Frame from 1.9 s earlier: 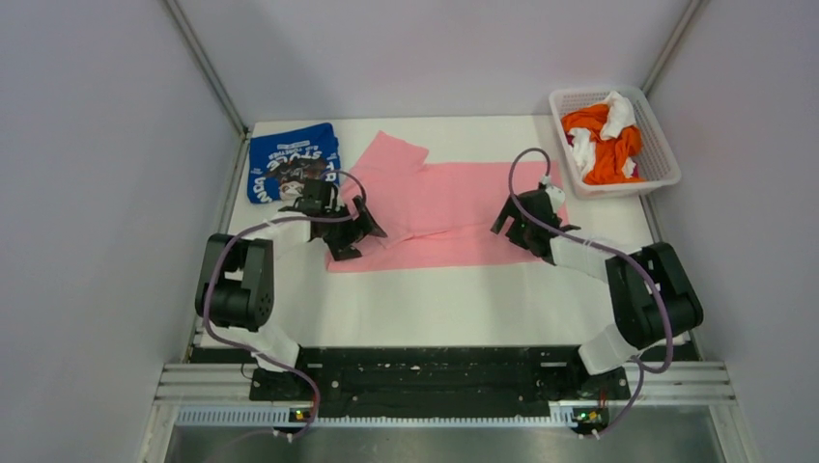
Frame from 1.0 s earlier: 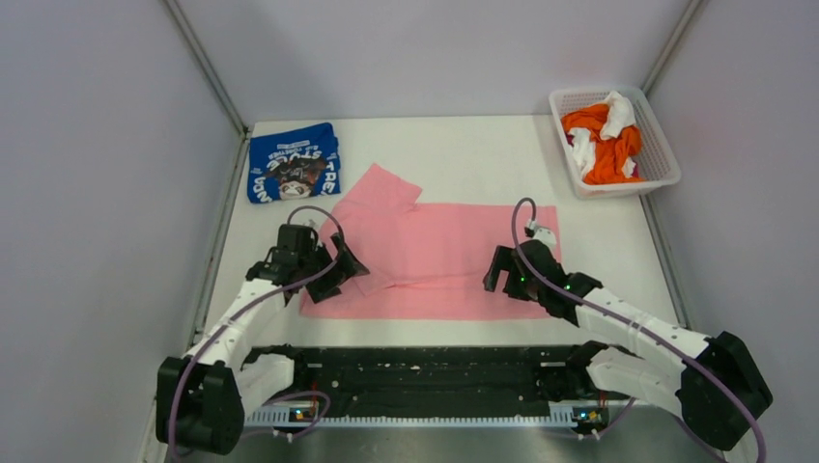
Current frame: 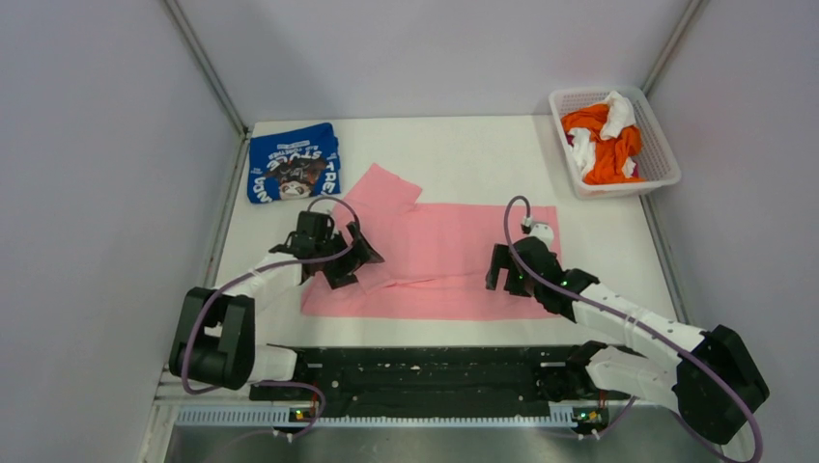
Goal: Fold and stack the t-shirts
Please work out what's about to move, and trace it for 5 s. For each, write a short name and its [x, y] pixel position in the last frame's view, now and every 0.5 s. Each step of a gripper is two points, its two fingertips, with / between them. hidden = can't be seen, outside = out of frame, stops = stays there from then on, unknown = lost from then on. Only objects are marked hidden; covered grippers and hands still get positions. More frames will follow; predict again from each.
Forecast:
robot's left gripper: [359, 278]/[383, 260] [366, 275]/[388, 257] [373, 265]/[392, 250] [382, 262]/[383, 261] [390, 256]/[390, 256] [366, 261]/[366, 261] [382, 272]/[382, 272] [401, 232]/[401, 232] [344, 256]/[374, 241] [329, 292]/[358, 273] [323, 305]/[353, 286]
robot's right gripper: [488, 277]/[523, 281] [487, 273]/[522, 278] [489, 272]/[524, 277] [491, 271]/[527, 275] [495, 269]/[531, 273] [495, 269]/[531, 273] [495, 269]/[532, 273] [497, 266]/[534, 271] [496, 267]/[532, 274] [503, 279]/[536, 293] [512, 282]/[546, 297]

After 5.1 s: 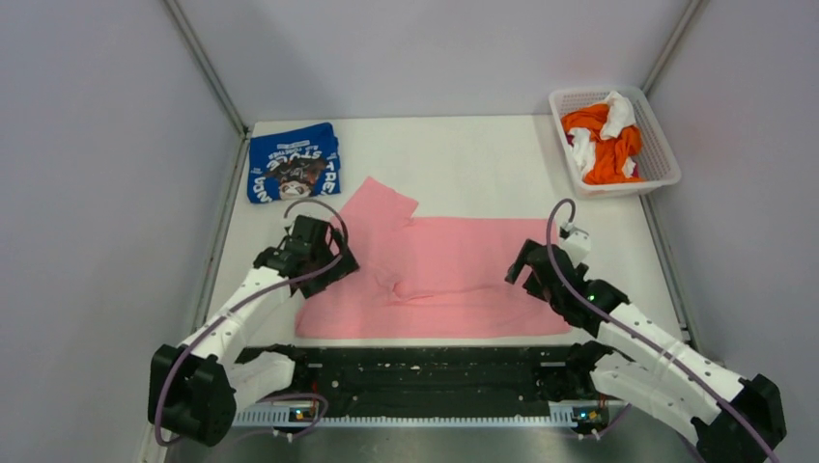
pink t-shirt: [427, 271] [427, 271] [427, 271] [427, 271] [428, 273] [429, 275] [432, 277] [434, 278] [435, 279] [440, 283] [444, 286]
robot's left gripper: [325, 287]/[356, 268] [350, 160]/[383, 150] [354, 177]/[373, 175] [365, 187]/[372, 186] [375, 193]/[375, 193] [377, 202]/[377, 202] [373, 210]/[373, 210] [369, 211]/[369, 211] [360, 218]/[360, 218] [348, 235]/[348, 235] [337, 255]/[337, 255]
robot's right gripper: [511, 269]/[546, 284] [518, 212]/[554, 226] [524, 219]/[560, 231] [529, 219]/[564, 231] [539, 218]/[573, 229] [535, 213]/[564, 221] [541, 219]/[561, 227] [551, 225]/[553, 226] [553, 221]/[553, 221] [557, 213]/[557, 213] [556, 213]/[556, 213]

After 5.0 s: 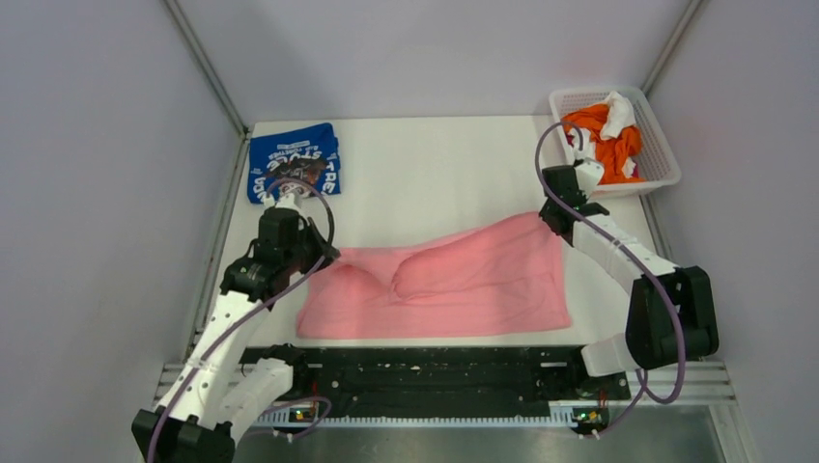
robot's left gripper: [337, 252]/[337, 252] [337, 291]/[337, 291] [335, 302]/[336, 300] [325, 303]/[353, 282] [339, 275]/[366, 256] [333, 262]/[355, 240] stops
robot's right gripper: [556, 212]/[556, 213] [560, 244]/[562, 245] [556, 256]/[587, 278] [548, 245]/[582, 266] [404, 296]/[425, 280] [366, 316]/[383, 299] [381, 293]/[401, 284] [371, 285]/[393, 276] [373, 285]/[396, 277] [381, 279]/[393, 275] [386, 280]/[397, 277]

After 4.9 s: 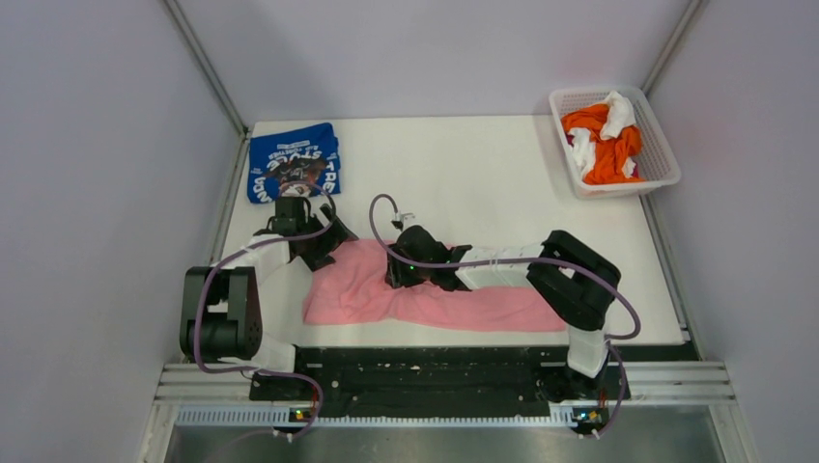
pink t-shirt: [430, 285] [430, 285] [430, 285] [430, 285] [429, 285] [429, 285] [429, 285] [433, 276] [447, 243] [439, 230] [437, 224]
robot's left gripper: [334, 259]/[356, 238] [334, 259]/[356, 238] [334, 259]/[356, 238] [333, 258]/[355, 237] [332, 258]/[354, 237] [331, 259]/[354, 238] [348, 258]/[376, 241] [365, 248]/[391, 228] [433, 165]/[453, 146] [445, 149]/[457, 127] [429, 118]/[449, 101]
robot's right gripper: [386, 280]/[397, 277] [388, 278]/[394, 276] [390, 275]/[390, 275] [395, 277]/[395, 277] [405, 296]/[405, 295] [406, 269]/[441, 266] [476, 262]/[511, 269] [473, 265]/[507, 271] [439, 295]/[467, 291] [422, 314]/[447, 305] [440, 279]/[469, 274]

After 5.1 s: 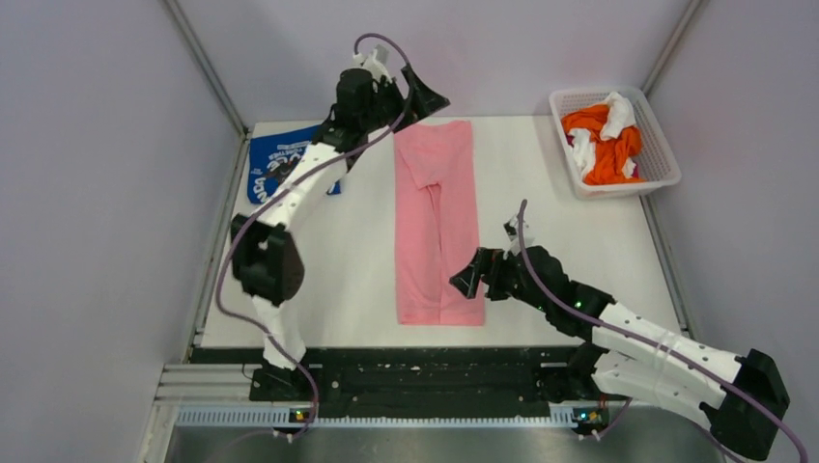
pink t-shirt: [436, 223] [436, 223] [436, 223] [436, 223] [436, 227] [436, 233] [435, 211] [435, 203] stops
robot's left gripper: [424, 115]/[448, 102] [387, 272]/[418, 264] [390, 312]/[415, 308] [398, 319]/[411, 317] [397, 320]/[397, 320] [406, 322]/[406, 322] [405, 249]/[405, 249] [406, 213]/[406, 213] [399, 211]/[404, 208] [378, 213]/[404, 198] [383, 263]/[410, 249]
robot's right gripper: [451, 278]/[480, 276] [464, 297]/[493, 300] [462, 315]/[481, 316] [464, 316]/[478, 317] [477, 324]/[477, 324] [468, 322]/[468, 322] [459, 252]/[459, 252] [469, 230]/[469, 230] [468, 216]/[468, 216] [459, 201]/[486, 210] [456, 253]/[485, 260]

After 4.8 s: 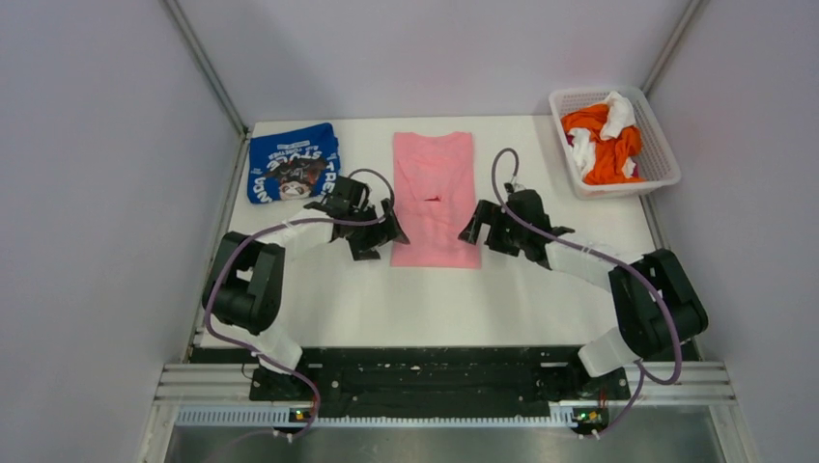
pink t-shirt: [435, 201] [435, 201] [435, 201] [435, 201] [435, 202] [432, 234] [430, 252] [428, 250] [426, 243] [426, 237] [426, 228]
robot's left gripper: [381, 255]/[408, 241] [392, 261]/[405, 254] [390, 263]/[400, 257] [400, 265]/[400, 265] [403, 265]/[403, 265] [389, 295]/[389, 295] [376, 296]/[376, 296] [371, 251]/[371, 251] [371, 215]/[371, 215] [385, 198]/[385, 198] [397, 184]/[397, 184]
robot's right gripper: [459, 236]/[488, 244] [461, 255]/[488, 263] [463, 255]/[489, 263] [464, 257]/[487, 264] [473, 261]/[478, 262] [475, 294]/[475, 294] [469, 299]/[469, 299] [474, 263]/[474, 263] [473, 238]/[473, 239] [479, 229]/[479, 229] [481, 212]/[481, 212]

